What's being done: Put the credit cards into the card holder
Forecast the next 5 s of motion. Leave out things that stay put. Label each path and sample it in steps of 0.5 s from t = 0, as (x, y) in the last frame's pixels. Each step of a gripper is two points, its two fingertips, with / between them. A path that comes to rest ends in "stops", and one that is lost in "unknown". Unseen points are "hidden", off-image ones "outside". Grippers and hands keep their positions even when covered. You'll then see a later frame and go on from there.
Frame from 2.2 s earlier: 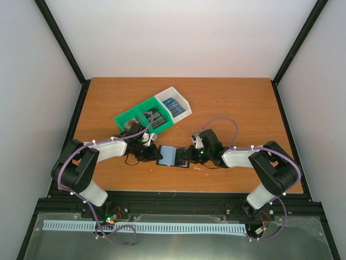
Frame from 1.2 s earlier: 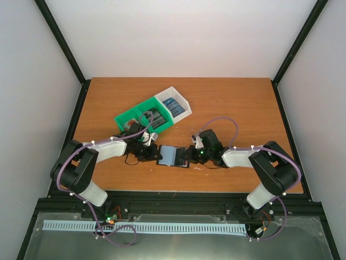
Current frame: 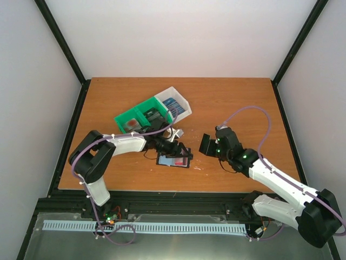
black credit card: (205, 144) (196, 142) (182, 151) (177, 153) (177, 155) (175, 156) (171, 156) (169, 155) stops
robot's left gripper: (183, 157)/(190, 156) (180, 154)/(188, 153) (160, 154)/(166, 153) (159, 156)/(161, 156) (159, 156)/(160, 156) (159, 156)/(160, 156) (159, 156)/(160, 156) (159, 156)/(160, 156) (159, 156)/(160, 156) (159, 156)/(160, 156) (157, 152)/(159, 152)
robot's right gripper: (205, 144)/(206, 144) (197, 142)/(197, 142) (183, 152)/(183, 152) (178, 154)/(179, 154) (180, 155)/(180, 155) (177, 156)/(177, 156) (172, 156)/(172, 156) (170, 154)/(174, 157) (173, 156)/(175, 157) (170, 155)/(172, 156) (171, 153)/(174, 153)

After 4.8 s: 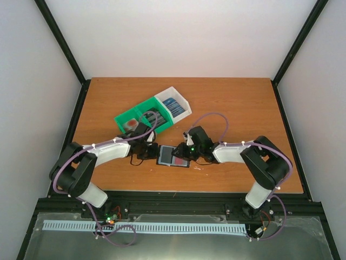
black credit card: (167, 155) (167, 155) (167, 155) (167, 155) (170, 153) (175, 152) (181, 154) stops
green and white card bins: (152, 117) (152, 117) (152, 117) (152, 117) (152, 117) (152, 117) (152, 117) (152, 117) (152, 117) (152, 117) (147, 122)
robot's left gripper: (157, 155)/(159, 155) (159, 154)/(163, 153) (160, 156)/(165, 154) (162, 157)/(166, 156) (166, 156)/(170, 156) (174, 155)/(179, 154) (180, 140)/(187, 140) (169, 96)/(180, 101) (167, 95)/(175, 100) (166, 98)/(171, 102) (163, 107)/(168, 111)
robot's right gripper: (172, 153)/(175, 155) (172, 157)/(172, 157) (172, 157)/(173, 157) (172, 157)/(173, 157) (174, 156)/(174, 156) (192, 145)/(194, 145) (207, 142)/(209, 143) (210, 137)/(214, 139) (207, 137)/(211, 138) (203, 136)/(207, 137) (194, 128)/(201, 130)

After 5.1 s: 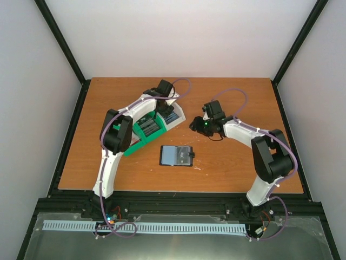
robot's left gripper: (163, 108)/(167, 112) (161, 105)/(165, 107) (162, 106)/(165, 109) (162, 106)/(165, 108) (161, 105)/(163, 107) (161, 103)/(162, 104) (156, 100)/(158, 101) (157, 101)/(157, 101) (159, 98)/(159, 98) (156, 84)/(156, 84) (157, 97)/(157, 97)
robot's right gripper: (190, 126)/(197, 129) (179, 120)/(187, 124) (177, 119)/(185, 124) (176, 118)/(185, 123) (176, 118)/(185, 122) (176, 117)/(184, 122) (176, 117)/(184, 122) (176, 117)/(184, 122) (175, 117)/(185, 121) (173, 103)/(185, 106) (171, 100)/(176, 106)

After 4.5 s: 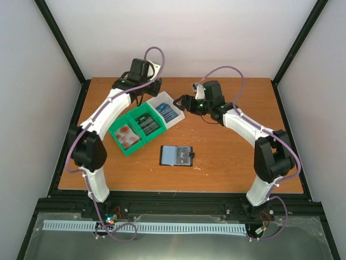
blue credit card: hidden hidden (164, 106) (165, 108) (165, 110) (165, 109) (163, 99) (162, 95) (162, 94) (161, 94) (160, 97)
blue credit card: hidden hidden (165, 107) (165, 108) (166, 111) (166, 110) (164, 100) (163, 95) (162, 94) (162, 95) (160, 97)
robot's left gripper: (156, 84)/(156, 84) (157, 97)/(157, 97) (160, 104)/(160, 103) (161, 105)/(161, 105) (161, 112)/(161, 108) (161, 111)/(161, 110) (158, 98)/(158, 98) (155, 94)/(155, 94) (155, 94)/(155, 94) (156, 94)/(156, 93) (156, 97)/(156, 96)
robot's right gripper: (174, 103)/(185, 106) (171, 100)/(176, 106) (168, 102)/(172, 109) (166, 104)/(167, 105) (168, 107)/(168, 107) (167, 105)/(169, 112) (172, 97)/(171, 105) (172, 95)/(171, 99) (170, 94)/(168, 99) (165, 93)/(165, 97) (164, 97)/(164, 97)

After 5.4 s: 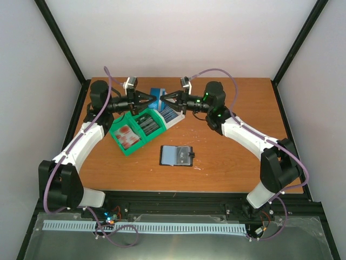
robot's right gripper: (160, 99)/(161, 99) (161, 99)/(162, 100) (166, 105)/(167, 107) (167, 104)/(168, 107) (165, 106)/(166, 108) (164, 105)/(165, 108) (165, 104)/(165, 106) (163, 105)/(164, 106) (158, 102)/(160, 104) (157, 100)/(157, 101) (158, 100)/(158, 101)

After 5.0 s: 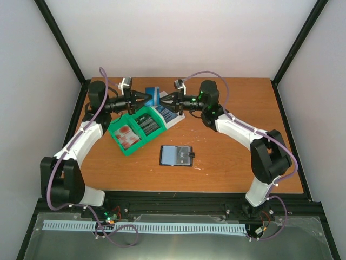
blue credit card: (152, 96) (143, 101) (138, 112) (138, 119) (149, 127) (160, 137) (163, 141) (165, 143) (171, 148) (176, 152) (180, 155)
blue credit card: (153, 96) (165, 89) (169, 106) (164, 106) stops
robot's left gripper: (151, 98)/(151, 97) (143, 101)/(143, 101) (137, 113)/(138, 113) (137, 119)/(137, 118) (149, 127)/(149, 127) (163, 140)/(163, 140) (163, 142)/(163, 142) (162, 145)/(164, 143) (153, 152)/(160, 148) (159, 153)/(163, 152) (159, 155)/(161, 155)
robot's right gripper: (158, 101)/(158, 101) (168, 93)/(168, 94) (170, 109)/(170, 110) (163, 105)/(168, 108) (172, 114)/(183, 118) (169, 138)/(174, 141) (166, 140)/(167, 140) (164, 141)/(165, 141) (185, 151)/(185, 151) (182, 154)/(182, 154) (178, 153)/(179, 153)

